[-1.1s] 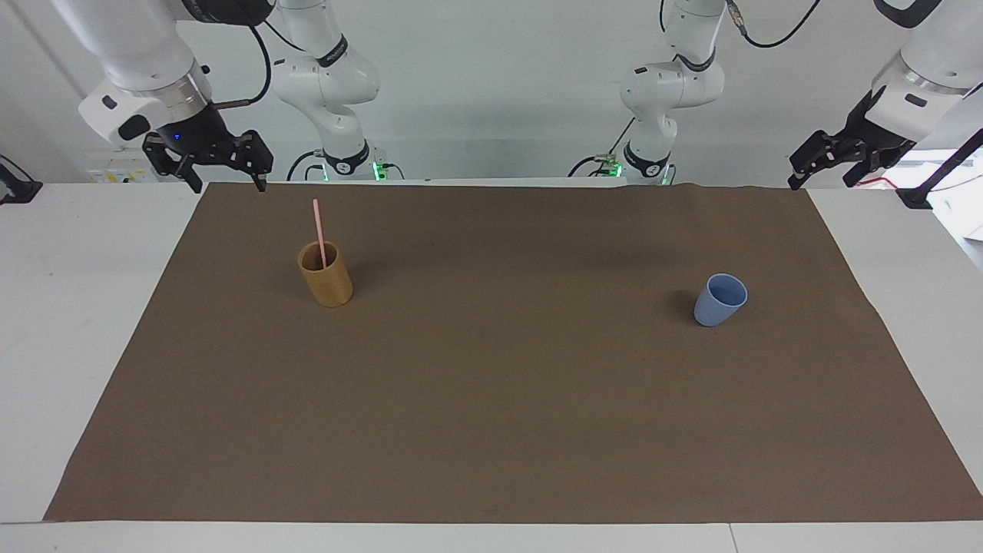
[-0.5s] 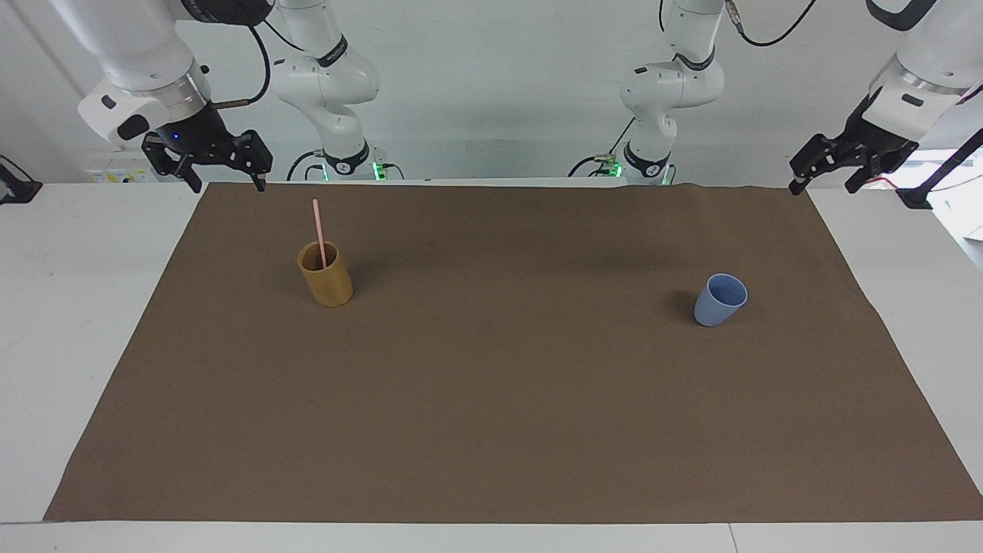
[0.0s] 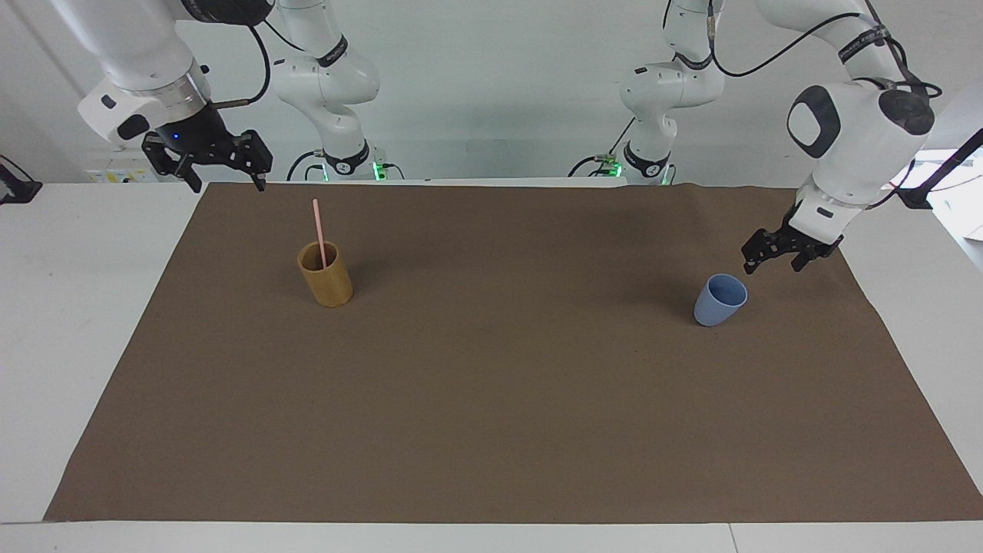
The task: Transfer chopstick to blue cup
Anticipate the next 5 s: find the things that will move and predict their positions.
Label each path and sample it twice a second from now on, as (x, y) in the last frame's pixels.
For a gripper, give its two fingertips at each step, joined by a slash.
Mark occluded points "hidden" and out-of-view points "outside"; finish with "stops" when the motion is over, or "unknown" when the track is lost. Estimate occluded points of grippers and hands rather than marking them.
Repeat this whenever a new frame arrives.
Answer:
blue cup: (720, 300) (720, 300) (722, 304) (637, 304) (557, 279) (547, 276) stops
robot's left gripper: (752, 271)/(796, 268) (733, 290)/(772, 287) (739, 298)/(747, 296) (658, 296)/(660, 295) (565, 267)/(567, 266) (558, 271)/(568, 266) (554, 276)/(583, 260) (622, 267)/(657, 248) (783, 223)/(827, 213) (774, 215)/(823, 211) (772, 214)/(821, 211)
robot's right gripper: (201, 189)/(260, 187) (201, 189)/(260, 187) (201, 189)/(260, 187) (201, 188)/(260, 187) (201, 188)/(260, 187) (201, 189)/(261, 188) (260, 211)/(310, 206) (302, 229)/(339, 221) (311, 229)/(332, 224) (318, 228)/(325, 226) (309, 214)/(313, 213)

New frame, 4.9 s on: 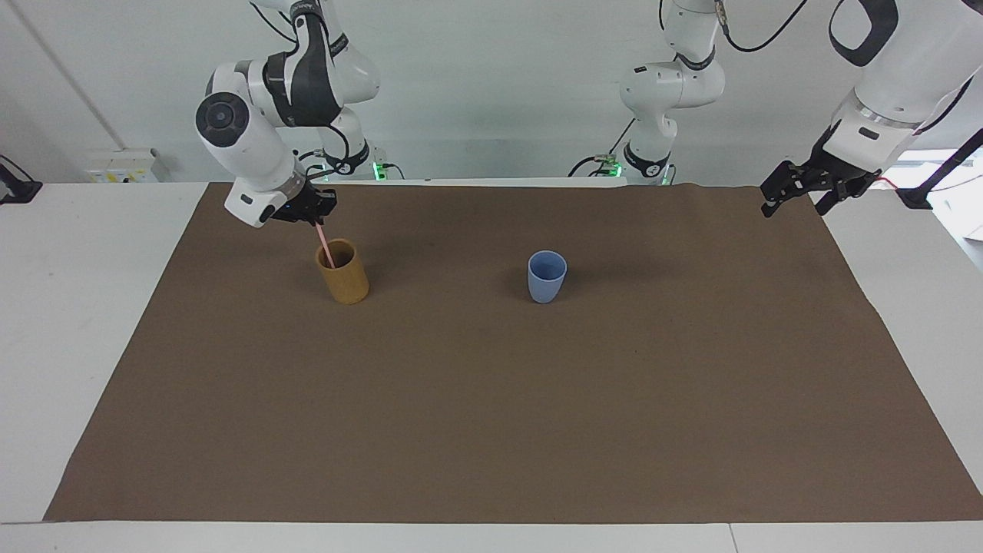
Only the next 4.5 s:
pink chopstick: (327, 249) (308, 197) (448, 186) (555, 209) (556, 225) (559, 249) stops
robot's right gripper: (316, 223)/(320, 223) (284, 161)/(289, 160) (439, 138)/(444, 138) (558, 167)/(562, 168) (564, 186)/(568, 188) (552, 192)/(569, 198) (499, 200)/(542, 212) (290, 218)/(344, 223) (191, 178)/(253, 178) (190, 175)/(251, 175)

